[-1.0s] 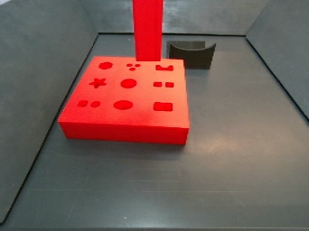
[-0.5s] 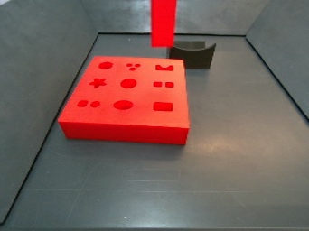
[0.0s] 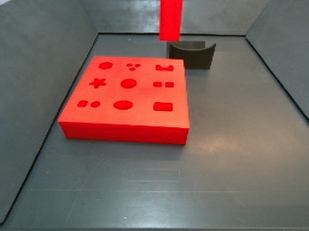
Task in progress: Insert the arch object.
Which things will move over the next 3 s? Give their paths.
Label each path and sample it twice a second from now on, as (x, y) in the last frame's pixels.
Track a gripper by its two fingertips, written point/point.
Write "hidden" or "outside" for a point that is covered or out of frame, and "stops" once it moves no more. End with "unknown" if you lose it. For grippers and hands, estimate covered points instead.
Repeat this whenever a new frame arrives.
red arch peg: (171, 7) (168, 10) (168, 24) (168, 32) (168, 35) (167, 38) (166, 41)
robot gripper: outside outside (157, 6)/(182, 6) (157, 8)/(182, 8) (157, 13)/(181, 13) (156, 19)/(180, 20) (156, 25)/(179, 26)

